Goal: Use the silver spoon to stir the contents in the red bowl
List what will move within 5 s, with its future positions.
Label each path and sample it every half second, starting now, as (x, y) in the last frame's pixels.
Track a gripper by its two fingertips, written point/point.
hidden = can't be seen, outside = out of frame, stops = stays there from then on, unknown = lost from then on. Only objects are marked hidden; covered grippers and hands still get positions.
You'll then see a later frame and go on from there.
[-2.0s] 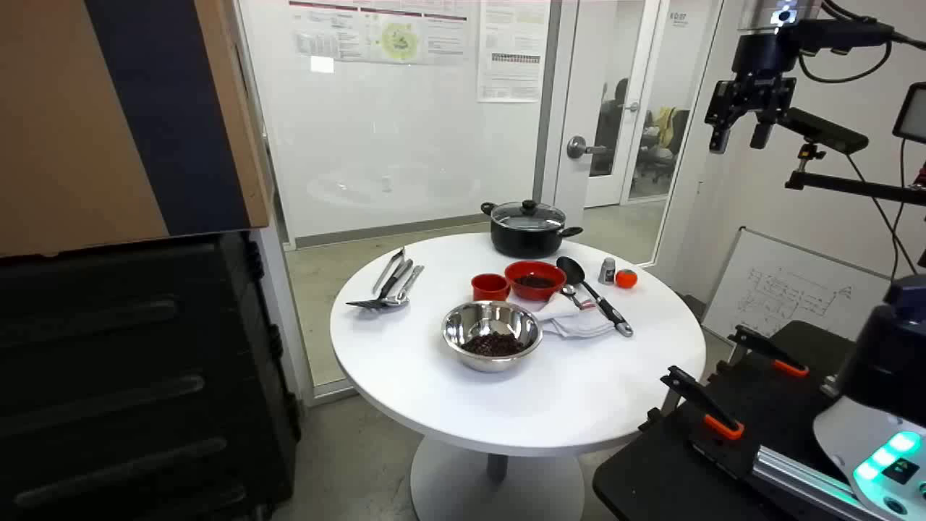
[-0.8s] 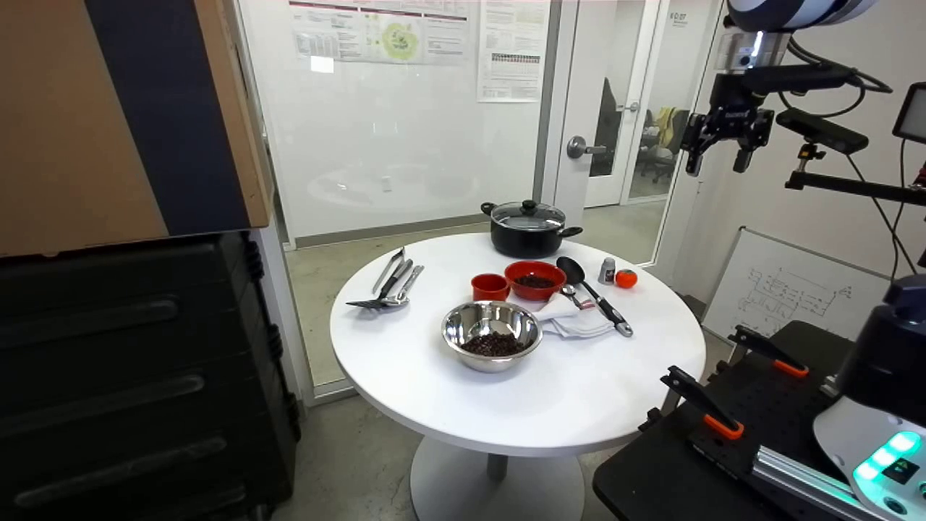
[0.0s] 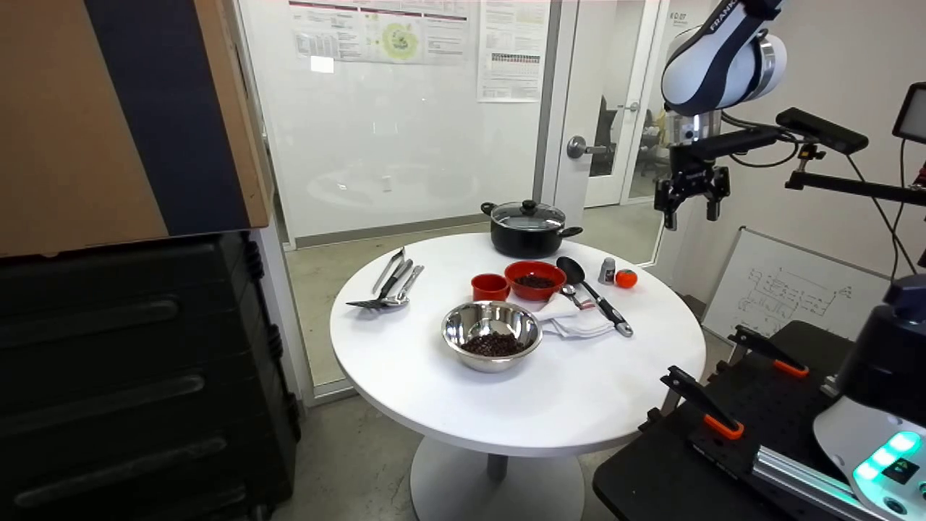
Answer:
gripper: (710, 219)/(673, 230) (704, 224)/(666, 233) (670, 252)/(631, 257) (645, 274)/(606, 277) (644, 277)/(605, 281) (637, 287)/(598, 289) (617, 292)/(580, 291) (600, 299)/(564, 298) (596, 299)/(561, 298) (599, 295)/(563, 293) (606, 300)/(570, 299)

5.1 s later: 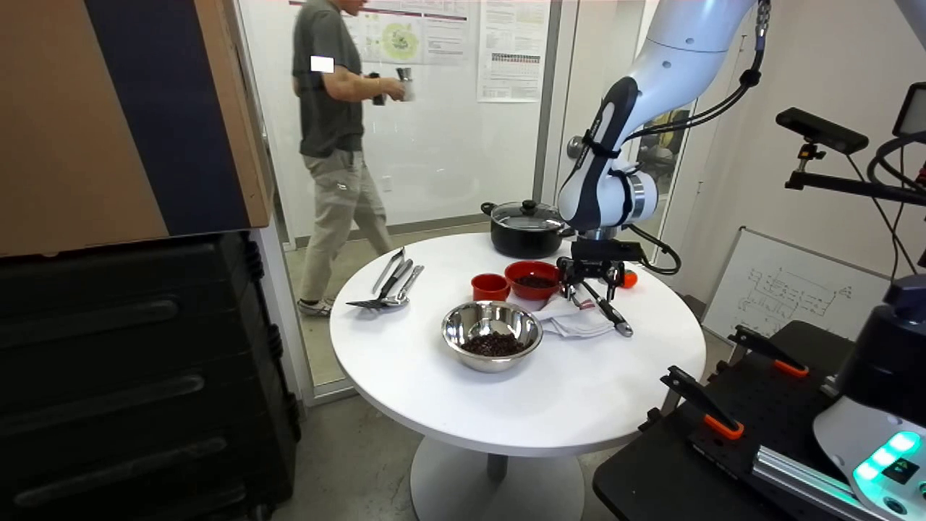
silver spoon: (573, 297) (573, 297) (575, 297) (579, 297) (582, 297) (582, 297) (582, 282) (582, 271) (573, 272) stops
gripper: (607, 300)/(570, 299) (606, 301)/(571, 300) (605, 305)/(573, 304) (592, 310)/(581, 310) (589, 310)/(583, 309) (589, 308)/(583, 308) (589, 296)/(582, 296) (592, 286)/(585, 286) (587, 285)/(582, 286) (588, 284)/(583, 285) (596, 279)/(590, 280)

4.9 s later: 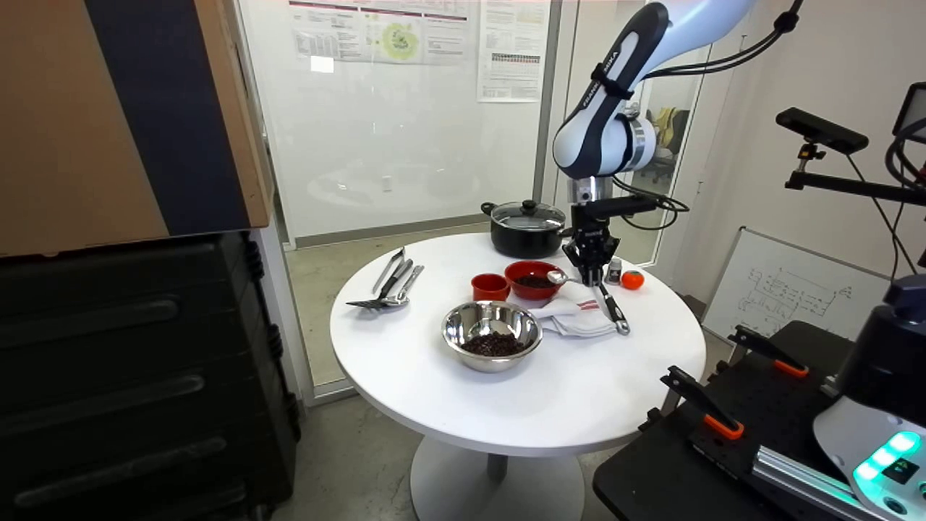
silver spoon: (570, 279) (570, 263) (566, 274) (560, 280) (553, 282) (549, 284) (544, 284) stops
gripper: (596, 285)/(590, 287) (595, 263)/(589, 264) (593, 272)/(587, 273) (578, 279)/(573, 280) (573, 281)/(568, 282) (571, 283)/(565, 283) (564, 281)/(559, 281) stops

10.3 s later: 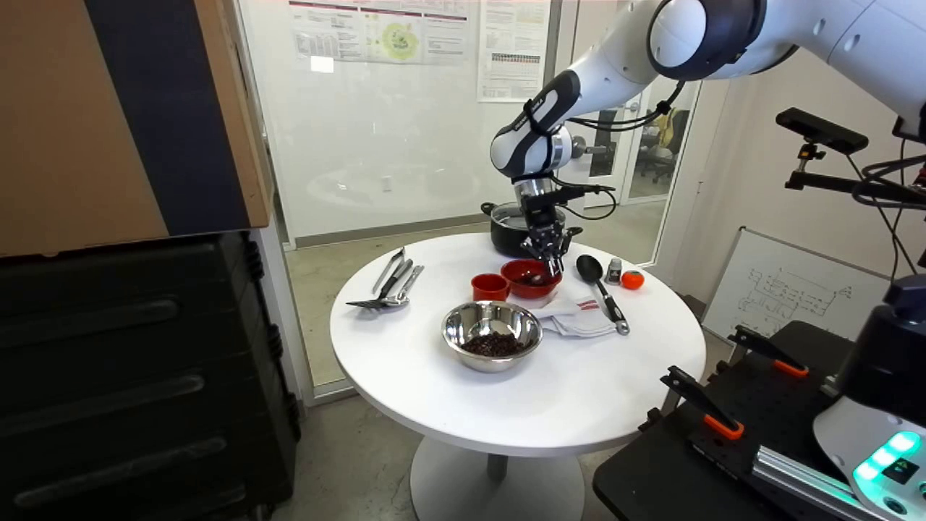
silver spoon: (543, 276) (552, 260) (561, 243) (562, 247) (573, 259) (583, 270) (576, 279) (577, 285) (578, 291) stops
gripper: (562, 274)/(556, 276) (567, 255)/(562, 258) (584, 237)/(580, 241) (581, 241)/(577, 245) (595, 256)/(590, 259) (600, 274)/(594, 275) (582, 285)/(576, 284) (587, 290)/(580, 289) (591, 297)/(584, 297) (591, 304)/(584, 304) (594, 309)/(582, 307)

